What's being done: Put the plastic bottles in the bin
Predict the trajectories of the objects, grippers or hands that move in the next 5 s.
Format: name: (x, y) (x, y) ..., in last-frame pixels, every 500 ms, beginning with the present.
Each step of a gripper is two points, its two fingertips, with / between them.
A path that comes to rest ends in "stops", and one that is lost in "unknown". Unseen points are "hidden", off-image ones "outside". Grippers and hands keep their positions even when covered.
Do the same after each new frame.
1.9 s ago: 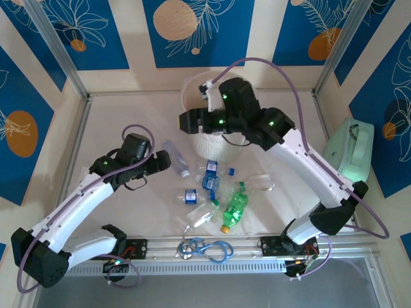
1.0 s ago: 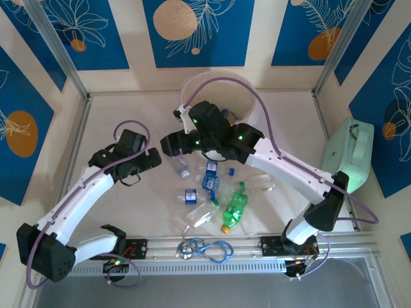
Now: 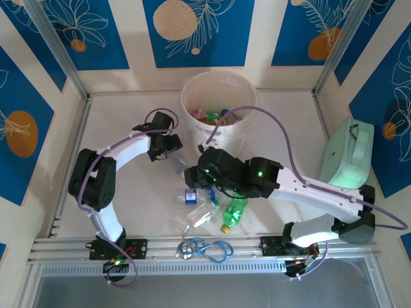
clear bottle with white cap: (175, 158) (175, 159) (175, 160) (173, 155) (169, 141) (170, 134) (176, 130) (180, 128) (205, 98) (222, 101) (214, 110)
robot's left gripper: (159, 155)/(176, 147) (163, 158)/(177, 151) (165, 158)/(176, 153) (162, 154)/(173, 147) (159, 135)/(165, 125) (167, 126)/(170, 115) (171, 124)/(173, 112) (171, 128)/(175, 108) (155, 141)/(170, 127) (144, 158)/(162, 147) (146, 164)/(163, 153)
robot's right gripper: (190, 173)/(208, 168) (208, 174)/(226, 171) (211, 172)/(228, 170) (201, 171)/(219, 169) (182, 151)/(202, 152) (171, 141)/(190, 144) (175, 134)/(188, 137) (178, 132)/(188, 134) (212, 97)/(222, 100) (224, 89)/(239, 95) (230, 85)/(246, 89)

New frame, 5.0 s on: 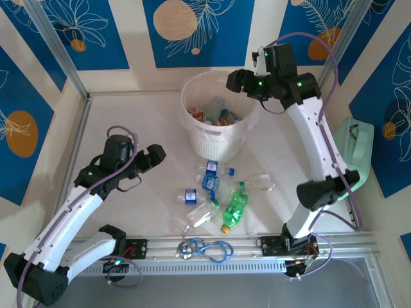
wide clear bottle with green cap: (256, 184) (256, 184) (256, 184) (256, 184) (256, 182) (256, 180) (264, 166) (247, 158) (229, 148) (215, 139) (211, 135)
robot's left gripper: (146, 164)/(163, 153) (151, 179)/(167, 168) (151, 176)/(168, 165) (151, 175)/(168, 165) (151, 174)/(169, 165) (151, 174)/(168, 165) (152, 171)/(170, 161) (165, 155)/(178, 147) (188, 149)/(195, 149) (203, 152)/(209, 158) (207, 153)/(209, 157)
robot's right gripper: (230, 84)/(246, 89) (237, 138)/(255, 139) (257, 177)/(275, 186) (258, 175)/(272, 189) (257, 174)/(269, 188) (261, 173)/(269, 184) (269, 154)/(277, 165) (260, 144)/(271, 151) (229, 128)/(239, 133) (216, 121)/(225, 126) (214, 120)/(222, 125)

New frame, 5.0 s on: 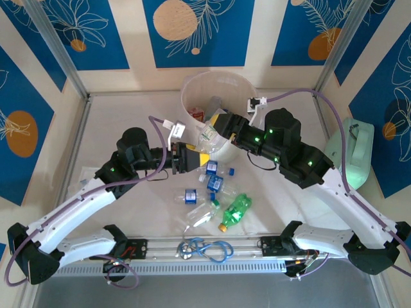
wide clear bottle with green cap: (211, 135) (215, 138) (218, 138) (219, 128) (220, 118) (221, 108) (220, 98) (216, 104) (213, 103) (204, 98) (203, 98)
robot's left gripper: (207, 153)/(209, 157) (205, 157)/(207, 161) (202, 156)/(204, 161) (201, 154)/(203, 159) (200, 150)/(203, 156) (161, 132)/(179, 134) (155, 158)/(173, 153) (150, 166)/(170, 161) (147, 173)/(166, 167) (149, 178)/(168, 172) (151, 184)/(169, 178)
robot's right gripper: (214, 120)/(222, 125) (221, 110)/(233, 120) (226, 112)/(233, 120) (216, 127)/(222, 133) (215, 128)/(219, 132) (230, 93)/(237, 100) (223, 83)/(233, 95) (230, 78)/(243, 92) (220, 113)/(239, 117) (223, 152)/(243, 151) (221, 153)/(241, 152)

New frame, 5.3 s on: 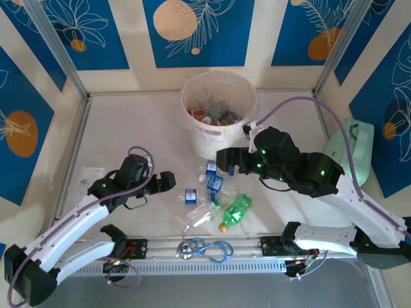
green bottle with yellow cap: (236, 212) (236, 212) (236, 212) (236, 212) (236, 212) (237, 211) (239, 209) (230, 163) (216, 137) (212, 133) (213, 135)
robot's left gripper: (154, 185)/(173, 180) (161, 190)/(180, 188) (159, 182)/(178, 180) (162, 180)/(179, 177) (163, 179)/(179, 176) (164, 178)/(180, 175) (163, 177)/(179, 173) (181, 160)/(192, 157) (198, 153)/(199, 151) (203, 153)/(203, 152) (204, 153)/(204, 153)
robot's right gripper: (219, 155)/(238, 153) (223, 165)/(243, 165) (240, 197)/(259, 203) (235, 198)/(252, 206) (235, 200)/(251, 210) (236, 201)/(248, 208) (240, 196)/(251, 203) (238, 151)/(247, 158) (222, 123)/(228, 130) (216, 119)/(222, 127) (218, 120)/(224, 127)

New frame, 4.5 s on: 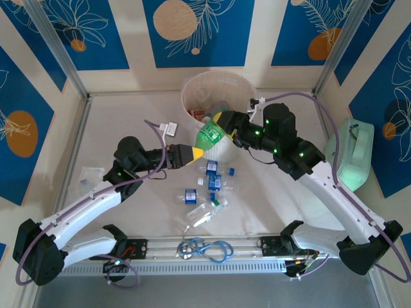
green bottle with yellow cap: (212, 133) (213, 135) (213, 128) (214, 92) (220, 97) (228, 114) (230, 115) stops
robot's left gripper: (203, 153)/(203, 152) (204, 153)/(204, 153) (202, 152)/(202, 153) (202, 108)/(205, 107) (209, 108)/(219, 103) (185, 99)/(199, 92) (147, 152)/(165, 144) (139, 167)/(158, 157) (140, 177)/(158, 166) (139, 178)/(157, 167) (141, 185)/(158, 172)
robot's right gripper: (216, 119)/(222, 127) (218, 120)/(224, 127) (229, 117)/(240, 129) (260, 144)/(272, 156) (264, 152)/(277, 164) (257, 154)/(271, 165) (213, 174)/(233, 173) (202, 181)/(223, 176) (199, 182)/(220, 177) (200, 188)/(222, 183) (188, 209)/(207, 198)

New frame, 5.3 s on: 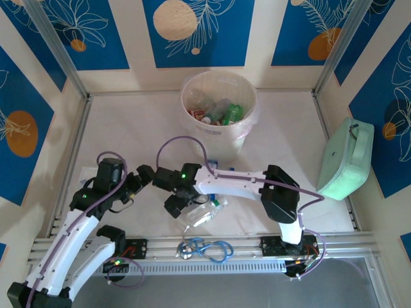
blue-label bottle with blue cap: (195, 196) (193, 197) (191, 197) (190, 198) (188, 195) (189, 176) (200, 143) (221, 110) (222, 109) (217, 116) (216, 117)
robot's left gripper: (136, 189)/(152, 174) (134, 194)/(149, 179) (134, 196)/(150, 180) (135, 194)/(150, 178) (135, 194)/(149, 178) (132, 188)/(147, 172) (134, 186)/(150, 171) (139, 181)/(154, 169) (147, 177)/(163, 171) (176, 183)/(193, 190) (196, 197)/(208, 213)
robot's right gripper: (178, 209)/(193, 193) (180, 205)/(192, 188) (180, 201)/(191, 185) (180, 202)/(191, 187) (181, 198)/(189, 187) (177, 179)/(188, 168) (195, 111)/(211, 108) (221, 80)/(236, 86) (225, 85)/(246, 93) (247, 133)/(269, 140) (259, 154)/(279, 163)

